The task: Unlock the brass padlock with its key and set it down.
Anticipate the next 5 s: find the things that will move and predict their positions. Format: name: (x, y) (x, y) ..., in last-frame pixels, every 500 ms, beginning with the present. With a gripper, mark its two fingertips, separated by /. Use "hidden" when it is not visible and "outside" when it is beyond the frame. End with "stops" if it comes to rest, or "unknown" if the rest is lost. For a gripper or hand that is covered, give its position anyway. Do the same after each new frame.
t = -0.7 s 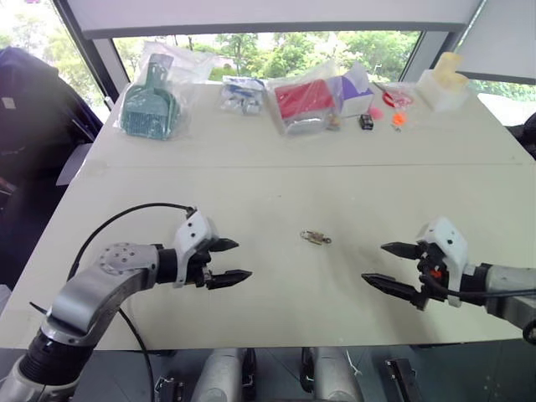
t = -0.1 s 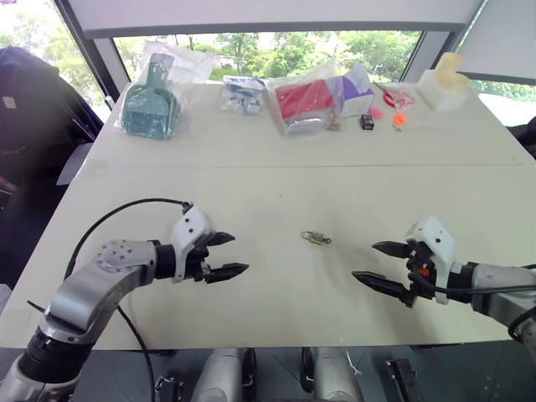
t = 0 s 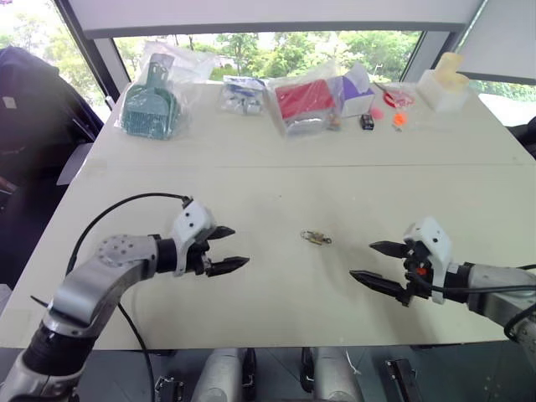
brass padlock: (313, 237) (315, 238) (317, 238) (318, 240) (306, 214) (308, 191) (315, 186) (315, 179) (311, 165) (311, 158) (313, 162)
small metal key: (327, 240) (328, 241) (330, 242) (331, 244) (319, 218) (322, 192) (329, 184) (330, 177) (326, 163) (325, 156) (328, 160)
left gripper: (236, 231)/(250, 259) (267, 232)/(276, 257) (298, 232)/(301, 255) (324, 235)/(322, 253) (314, 211)/(312, 224) (318, 185)/(315, 199) (326, 178)/(324, 193) (326, 171)/(325, 187) (322, 156)/(320, 173) (322, 148)/(320, 164) (323, 152)/(321, 169)
right gripper: (368, 245)/(348, 271) (369, 247)/(345, 270) (369, 250)/(341, 268) (369, 252)/(338, 267) (359, 229)/(330, 240) (343, 194)/(322, 199) (335, 180)/(324, 181) (330, 174)/(327, 177) (326, 161)/(322, 164) (325, 152)/(322, 155) (323, 156)/(320, 160)

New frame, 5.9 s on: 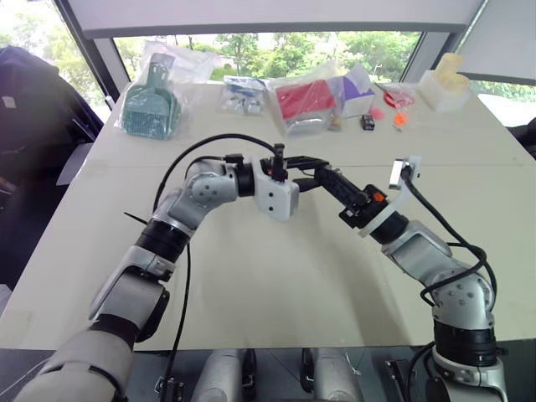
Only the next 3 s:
brass padlock: (317, 172) (317, 176) (321, 175) (317, 177) (320, 194) (322, 210) (322, 220)
left gripper: (329, 162)/(324, 182) (324, 148)/(319, 187) (303, 141)/(309, 178) (304, 144)/(309, 179) (285, 175)/(291, 206) (270, 200)/(278, 227) (271, 201)/(281, 229)
right gripper: (319, 168)/(315, 173) (317, 173)/(314, 178) (320, 173)/(316, 178) (316, 178)/(312, 183) (319, 195)/(316, 199) (322, 209)/(319, 213) (320, 214)/(318, 219)

